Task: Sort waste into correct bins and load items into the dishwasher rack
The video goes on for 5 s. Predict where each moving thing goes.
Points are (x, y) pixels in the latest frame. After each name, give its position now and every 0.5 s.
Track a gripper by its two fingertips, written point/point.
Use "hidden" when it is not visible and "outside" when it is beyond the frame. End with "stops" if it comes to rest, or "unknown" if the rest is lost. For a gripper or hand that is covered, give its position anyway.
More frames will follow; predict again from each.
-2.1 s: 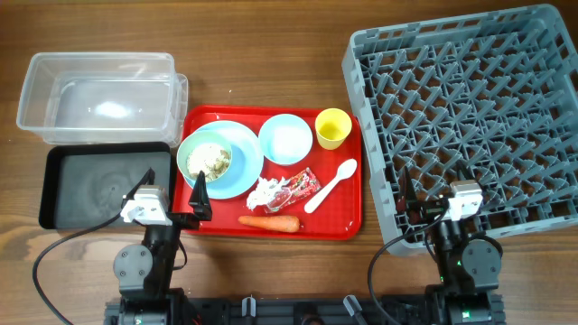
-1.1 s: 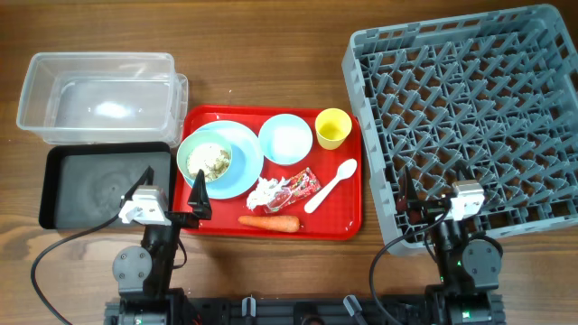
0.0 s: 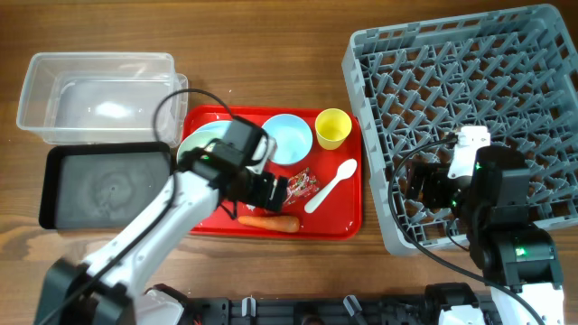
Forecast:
crumpled white napkin: (266, 193) (269, 192) hidden hidden (154, 117) (154, 117) (154, 117) hidden hidden (154, 117) hidden
red snack wrapper: (294, 190) (295, 191) (295, 192) (295, 192) (295, 193) (294, 192) (189, 106) (131, 83) (134, 107) stops
green bowl: (204, 157) (205, 164) (206, 170) (207, 172) (207, 172) (207, 172) (207, 172) (207, 172) (207, 172) (193, 172) (157, 172)
rice and food scraps: hidden hidden hidden (211, 178) (211, 178) (211, 178) (211, 178) (211, 178) (211, 178) (198, 177) (159, 186)
robot's left gripper: (245, 186)/(285, 198) (255, 196)/(266, 198) (245, 162)/(245, 162) (118, 89)/(152, 74) (270, 180)/(301, 192) (291, 199)/(291, 199) (202, 110)/(202, 110) (114, 96)/(147, 82) (230, 156)/(254, 157) (238, 174)/(238, 174) (182, 146)/(182, 146)

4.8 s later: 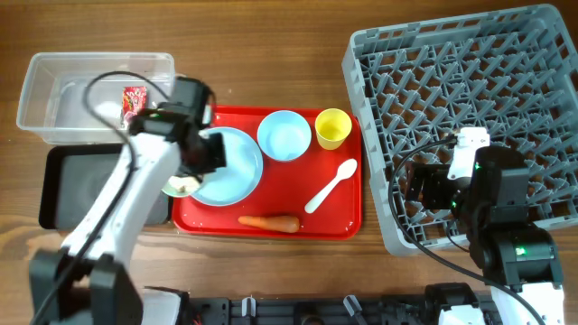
green bowl: (178, 171) (133, 173) (123, 166) (115, 160) (135, 166) (196, 176) (256, 186) (281, 190) stops
rice and food scraps: (182, 175) (132, 197) (125, 202) stops
yellow cup: (332, 128) (332, 128) (332, 128) (332, 128) (332, 128) (332, 128) (332, 128) (334, 130) (338, 133) (339, 137) (337, 143)
robot's left gripper: (214, 165)/(214, 165) (145, 157)/(145, 157) (130, 159)/(130, 158) (118, 151)/(118, 151) (115, 148)/(115, 148) (157, 144)/(157, 144) (295, 201)/(299, 203) (300, 104)/(331, 120) (311, 119)/(335, 128) (328, 134)/(329, 135) (299, 116)/(299, 116)
robot's right gripper: (408, 165)/(457, 164) (408, 165)/(457, 165) (408, 165)/(457, 165) (408, 165)/(457, 165) (408, 165)/(457, 165) (408, 165)/(457, 165) (408, 165)/(457, 165) (406, 166)/(455, 165) (406, 166)/(455, 166) (406, 167)/(455, 166) (387, 146)/(432, 137)

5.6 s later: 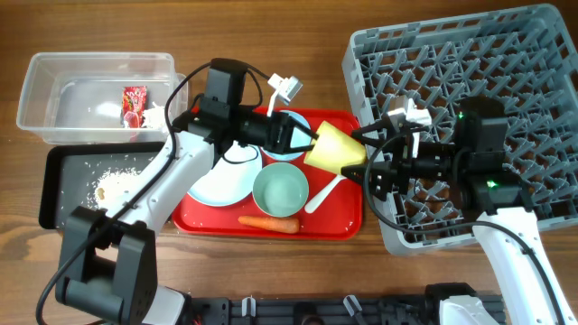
yellow cup: (335, 150) (340, 146) (376, 133) (512, 155) (514, 174) (514, 174) (514, 174) (514, 174) hidden hidden (514, 174)
light blue bowl: (284, 135) (284, 135) (284, 135) (284, 135) (284, 135) (285, 136) (289, 138) hidden hidden (506, 97) (506, 97)
robot's left gripper: (326, 146)/(326, 146) (330, 143)/(330, 143) (282, 156)/(311, 152) (202, 147)/(246, 140) (201, 150)/(245, 143) (164, 179)/(205, 158) (153, 185)/(193, 159) (153, 182)/(192, 156) stops
robot's right gripper: (342, 171)/(352, 136) (344, 165)/(350, 140) (376, 145)/(399, 140) (512, 154)/(537, 176) (500, 142)/(533, 177) (302, 130)/(340, 119) (322, 127)/(323, 127) outside (542, 92)/(549, 92) (437, 71)/(475, 70) (287, 190)/(306, 182)

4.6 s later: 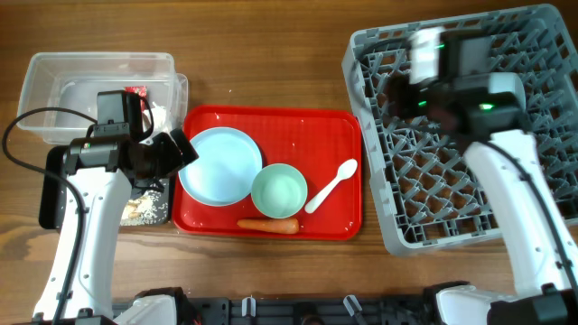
green bowl: (279, 190) (279, 190) (413, 77) (517, 30) (458, 66) (449, 72) stops
light blue plate: (220, 166) (220, 166) (221, 163) (221, 163) (221, 163) (221, 163) (237, 149) (336, 60) hidden hidden hidden
robot's left gripper: (153, 178)/(192, 153) (153, 177)/(192, 152) (153, 177)/(192, 152) (153, 175)/(192, 150) (153, 175)/(192, 150) (122, 201)/(156, 167) (109, 214)/(136, 174) stops
robot's right gripper: (392, 86)/(425, 80) (295, 186)/(303, 184) (507, 56)/(507, 56) (525, 39)/(526, 39) (438, 84)/(466, 76) (306, 110)/(337, 100) (262, 164)/(263, 164) (429, 39)/(430, 39) (453, 72)/(453, 72) (341, 127)/(380, 126) (313, 174)/(343, 191)

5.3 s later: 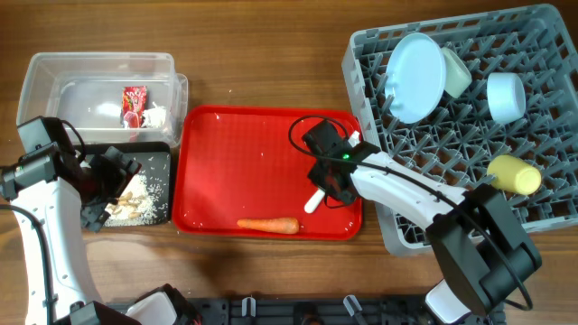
white plastic spoon: (331, 185) hidden hidden hidden (379, 135) (379, 135) (379, 135) (379, 135) (379, 135) (379, 135) hidden
orange carrot: (269, 225) (269, 225) (269, 225) (269, 225) (269, 225) (273, 218) (277, 209) (277, 206) (172, 195) (110, 189) (112, 191)
robot's left gripper: (110, 212)/(137, 171) (110, 212)/(137, 171) (110, 212)/(137, 171) (111, 211)/(138, 171) (245, 193)/(284, 171) (268, 229)/(299, 199) (273, 215)/(288, 199) (264, 195)/(267, 192) (134, 171)/(136, 167) (93, 196)/(94, 190) (151, 157)/(189, 133)
robot's right gripper: (324, 181)/(331, 186) (322, 172)/(326, 173) (398, 148)/(403, 147) (321, 162)/(346, 145) (392, 139)/(440, 144) (394, 140)/(442, 144) (394, 140)/(442, 144) (394, 141)/(442, 144) (394, 141)/(442, 145) (394, 141)/(442, 145) (368, 128)/(410, 123)

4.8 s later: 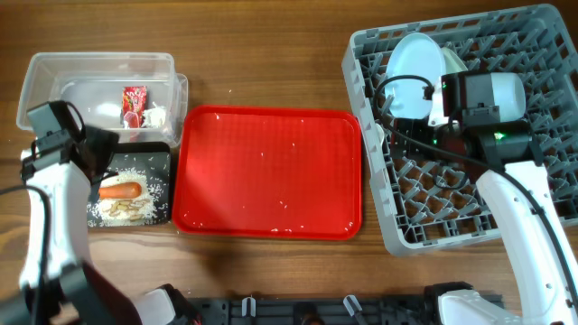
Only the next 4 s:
robot's left gripper: (93, 186)/(108, 144) (173, 206)/(217, 190) (150, 202)/(200, 200) (152, 223)/(201, 220) (152, 223)/(201, 220) (152, 223)/(201, 220) (142, 225)/(191, 217) (157, 172)/(203, 172) (158, 171)/(204, 173)
robot's right gripper: (393, 137)/(441, 141) (381, 145)/(427, 147) (400, 183)/(449, 176) (400, 185)/(450, 177) (407, 164)/(460, 151) (397, 171)/(447, 161) stops

